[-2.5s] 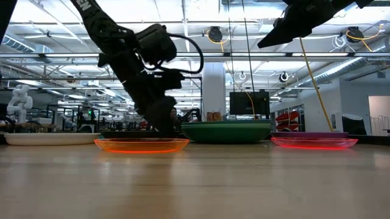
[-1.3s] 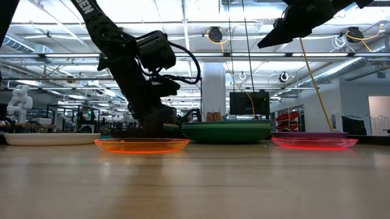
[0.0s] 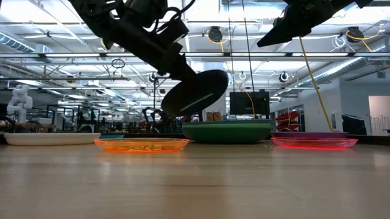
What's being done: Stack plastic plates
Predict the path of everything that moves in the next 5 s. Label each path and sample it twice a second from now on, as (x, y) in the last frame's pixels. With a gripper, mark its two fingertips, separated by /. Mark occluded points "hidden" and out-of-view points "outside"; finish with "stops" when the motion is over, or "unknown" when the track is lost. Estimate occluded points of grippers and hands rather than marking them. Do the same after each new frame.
dark green plate: (195, 93) (201, 91) (201, 104) (202, 108) (204, 107) (218, 125) stops
robot's left gripper: (202, 81)/(202, 81) (207, 80)/(207, 80) (211, 98)/(211, 98) (213, 99)/(214, 99) (216, 98)/(216, 98) (214, 99)/(218, 99) (196, 78)/(199, 78) (158, 59)/(159, 58) (136, 62)/(136, 62) (130, 67)/(130, 67) (131, 67)/(131, 67)
robot's right gripper: (261, 42)/(258, 45) (261, 42)/(258, 45) (263, 39)/(260, 41) (263, 37)/(260, 40) (263, 37)/(260, 40) (263, 37)/(260, 40) (263, 37)/(261, 41) (257, 40)/(260, 45) (247, 43)/(251, 48) (288, 77)/(293, 78) (305, 101)/(310, 101)

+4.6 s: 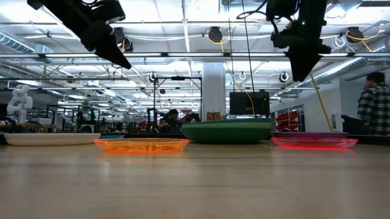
purple plate: (309, 137) (309, 137) (309, 137) (309, 137) (309, 137) (308, 137) (304, 122) (272, 91) (237, 92) (224, 103) (223, 111)
robot's right gripper: (296, 81)/(300, 81) (312, 107)/(318, 106) (332, 120)/(332, 119) (328, 127)/(324, 126) (327, 139)/(322, 137) (325, 138)/(324, 138) (316, 120)/(316, 120) (271, 86)/(271, 86) (242, 91)/(242, 91) (237, 109)/(236, 109) (239, 115)/(239, 114)

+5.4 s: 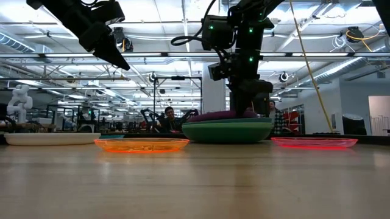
beige plate: (52, 139) (52, 139) (52, 139) (52, 139) (52, 139) (52, 139) (54, 139) (59, 139) (64, 139) (80, 133) (111, 117)
robot's left gripper: (129, 68)/(129, 69) (129, 69)/(129, 69) (107, 85)/(108, 85) (95, 89)/(97, 88) (88, 93)/(91, 91) (83, 118)/(88, 119) (80, 131)/(85, 134) (82, 140)/(86, 144) (86, 142)/(87, 144) (85, 139)/(86, 140) (105, 120)/(105, 120)
robot's right gripper: (240, 115)/(238, 114) (250, 115)/(248, 112) (264, 93)/(264, 92) (250, 65)/(250, 66) (241, 43)/(240, 46) (242, 39)/(240, 41) stops

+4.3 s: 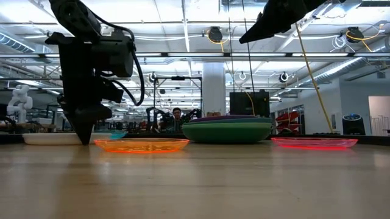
beige plate: (67, 139) (99, 123) (131, 108) (158, 98) (181, 92) (204, 89) (214, 99) (217, 109) (216, 112) (216, 112) (216, 117)
robot's left gripper: (85, 142)/(86, 143) (93, 128)/(93, 128) (133, 106)/(134, 106) (174, 80)/(174, 80) (189, 77)/(189, 77) (210, 83)/(210, 83) (226, 91)/(226, 91) (221, 105)/(222, 105) (220, 108)/(221, 108) stops
robot's right gripper: (242, 40)/(241, 41) (242, 40)/(241, 41) (243, 41)/(241, 42) (250, 48)/(248, 50) (257, 47)/(256, 49) (268, 55)/(266, 57) (276, 44)/(273, 46) stops

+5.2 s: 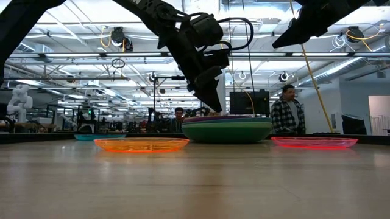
robot's left gripper: (218, 110)/(219, 110) (218, 107)/(219, 107) (219, 98)/(221, 98) (202, 99)/(203, 100) (175, 64)/(175, 64) (144, 59)/(144, 58) (128, 39)/(128, 38) (124, 44)/(124, 43) (122, 46)/(122, 46) stops
robot's right gripper: (276, 44)/(273, 46) (276, 43)/(273, 46) (276, 43)/(273, 46) (275, 43)/(273, 46) (266, 40)/(265, 45) (249, 49)/(250, 58) (237, 46)/(240, 56) (291, 95)/(296, 97) (307, 134)/(309, 131) (304, 145)/(305, 140) (302, 143)/(302, 142)

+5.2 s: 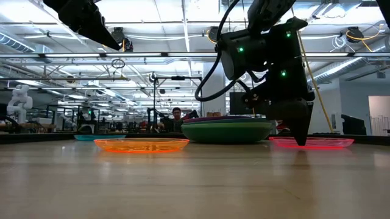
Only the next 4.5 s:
translucent pink plate: (311, 142) (304, 118) (291, 98) (261, 98) (230, 99) (211, 104) (211, 114) (213, 119) stops
robot's left gripper: (120, 49)/(119, 48) (119, 50)/(118, 49) (119, 50)/(118, 50) (119, 50)/(118, 50) (119, 50)/(118, 50) (119, 50)/(118, 50) (119, 50)/(118, 50) (113, 56)/(113, 56) (108, 61)/(107, 61) (110, 64)/(110, 64)
robot's right gripper: (304, 143)/(304, 143) (330, 118)/(330, 118) (295, 88)/(295, 88) (256, 85)/(256, 85) (211, 89)/(211, 89) (213, 94)/(213, 94) (213, 95)/(214, 94) (214, 93)/(216, 93) (195, 75)/(195, 76) (214, 60)/(214, 61)

